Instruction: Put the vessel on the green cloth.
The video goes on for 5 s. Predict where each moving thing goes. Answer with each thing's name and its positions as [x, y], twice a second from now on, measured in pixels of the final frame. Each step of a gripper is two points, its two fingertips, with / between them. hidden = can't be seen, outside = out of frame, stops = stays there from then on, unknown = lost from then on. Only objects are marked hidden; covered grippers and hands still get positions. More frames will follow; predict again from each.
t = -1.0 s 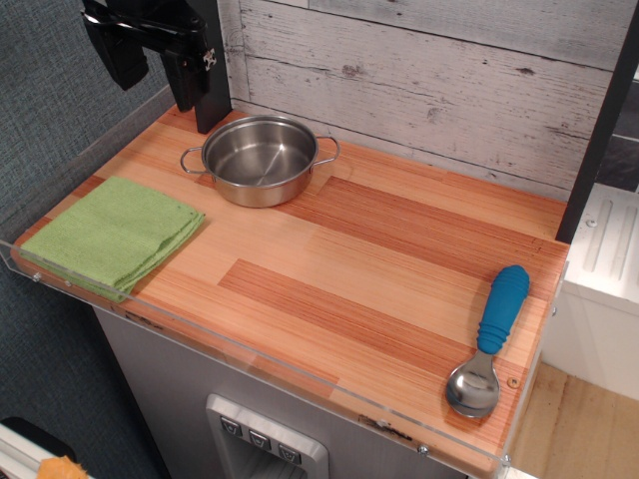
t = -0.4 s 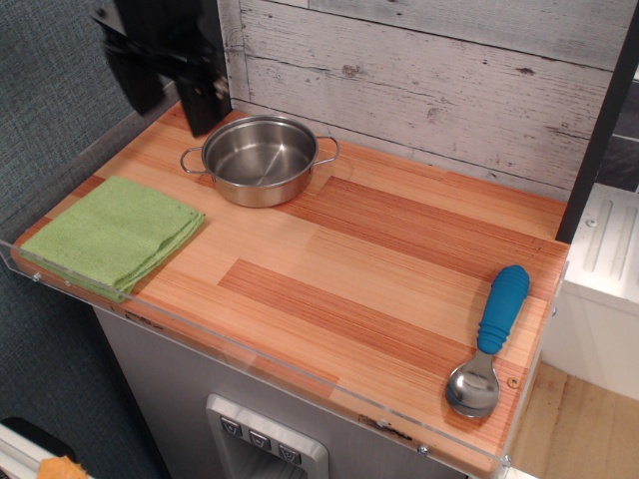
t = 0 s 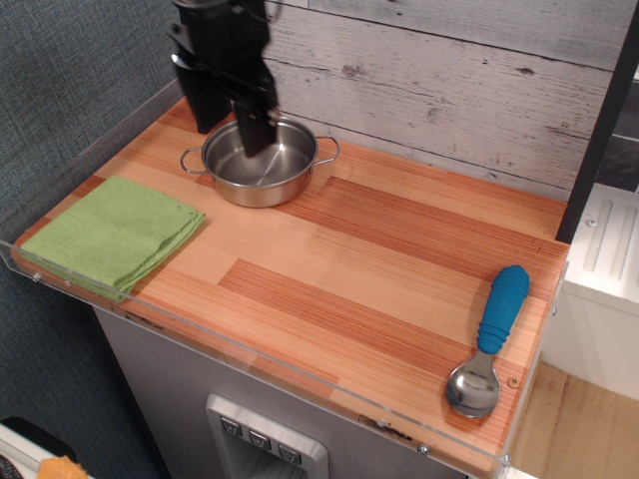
small steel pot: [260, 162] [260, 162] [260, 162] [268, 159] [269, 153] [252, 143] [220, 149] [143, 179] [106, 202] [90, 211] [74, 220]
black robot gripper: [210, 129]/[256, 153] [256, 156]/[294, 190] [280, 172]/[313, 206] [288, 183]/[308, 205] [287, 184]/[296, 194] [273, 167]/[281, 177] [246, 177]/[255, 187] [177, 205]/[186, 216] [141, 226]/[152, 237] [121, 230]/[141, 246] [102, 234]/[131, 255]

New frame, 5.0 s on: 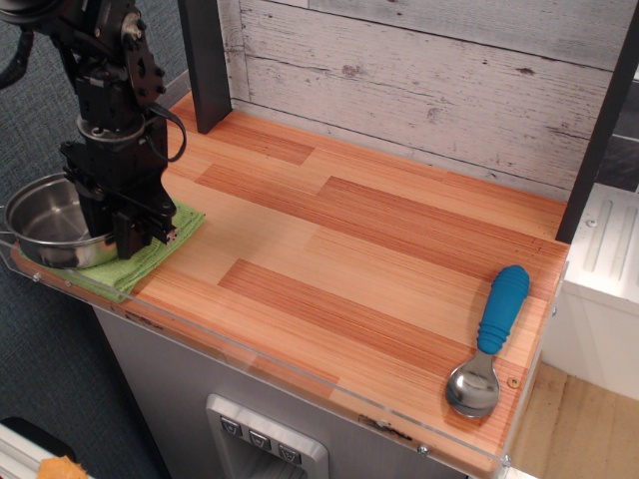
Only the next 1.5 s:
black robot gripper: [102, 234]/[131, 255] [126, 182]/[177, 218] [219, 159]/[274, 198] [314, 150]/[376, 184]

